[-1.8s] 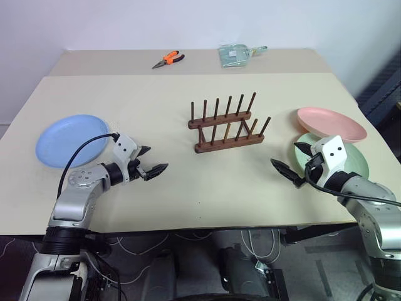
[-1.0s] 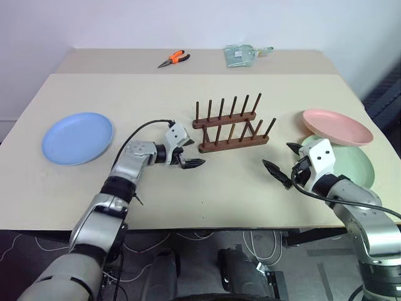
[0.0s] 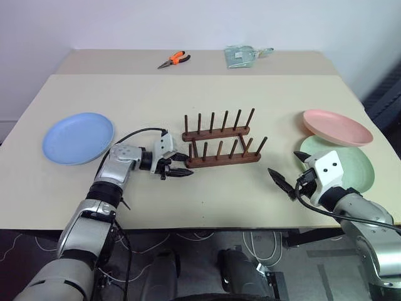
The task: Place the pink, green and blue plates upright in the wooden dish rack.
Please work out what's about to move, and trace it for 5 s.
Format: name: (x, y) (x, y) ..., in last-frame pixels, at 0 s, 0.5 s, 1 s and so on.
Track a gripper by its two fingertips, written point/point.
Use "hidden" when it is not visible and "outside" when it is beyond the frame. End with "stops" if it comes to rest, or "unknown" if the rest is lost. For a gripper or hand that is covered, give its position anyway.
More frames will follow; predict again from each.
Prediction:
wooden dish rack: (223, 142) (224, 142) (224, 134) (224, 128) stops
pink plate: (338, 128) (338, 128) (338, 128) (338, 128) (328, 117) (304, 90) (280, 63) (269, 87) (262, 105) stops
green plate: (337, 164) (337, 164) (336, 163) (335, 163) (335, 163) (335, 163) (335, 163) (335, 163) (335, 163) (338, 160) (337, 105)
left gripper: (190, 157)/(194, 172) (189, 170)/(192, 179) (193, 161)/(195, 166) (193, 153)/(195, 157) (192, 154)/(195, 158) (189, 151)/(192, 155) (186, 147)/(189, 151) (187, 146)/(189, 150) stops
right gripper: (268, 168)/(293, 152) (255, 171)/(264, 165) (250, 161)/(253, 159) (294, 145)/(302, 137) (322, 128)/(332, 117) (298, 109)/(306, 102) (273, 90)/(280, 86) (262, 102)/(275, 97) (275, 143)/(294, 130) (301, 172)/(316, 159) (311, 119)/(316, 114)

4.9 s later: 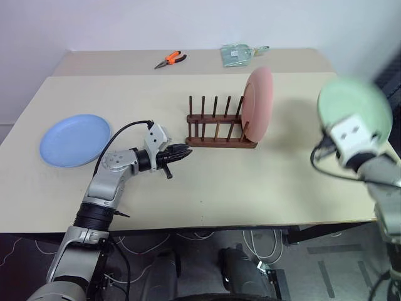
green plate: (355, 113) (265, 75) (229, 77) (229, 105) stops
blue plate: (75, 140) (77, 139) (77, 139) (75, 139) (74, 139) (91, 129) (113, 116) (144, 88) (164, 73) (172, 53) (185, 59)
left gripper: (190, 146)/(193, 150) (182, 141)/(185, 146) (179, 139)/(182, 144) (179, 140)/(182, 144) (106, 122)/(110, 125) (88, 114)/(92, 118) (89, 112)/(92, 115) (107, 77)/(109, 81) (122, 80)/(127, 84) (122, 117)/(135, 122) (135, 135)/(150, 142)
right gripper: (326, 130)/(330, 125) (252, 73)/(257, 71) (221, 61)/(227, 61) (219, 78)/(224, 78) (206, 96)/(228, 68) (196, 112)/(216, 77) (187, 127)/(204, 90) (175, 135)/(182, 109) (169, 117)/(169, 110) (161, 85)/(169, 81) (174, 66)/(184, 66)

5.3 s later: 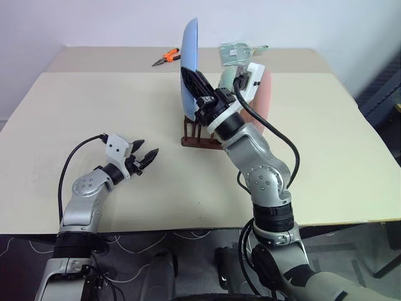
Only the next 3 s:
green plate: (226, 105) (238, 107) (237, 107) (240, 108) (242, 108) (231, 105) (226, 106)
blue plate: (189, 70) (193, 103) (193, 98) (196, 101) stops
left gripper: (145, 140)/(159, 149) (147, 139)/(161, 147) (147, 139)/(162, 147) (165, 141)/(177, 152) (181, 143)/(191, 157) (179, 144)/(189, 157) (146, 145)/(157, 156)
right gripper: (181, 67)/(189, 68) (183, 85)/(190, 85) (175, 64)/(199, 56) (215, 112)/(224, 107) (246, 139)/(249, 136) (234, 133)/(237, 130) (275, 156)/(278, 152)

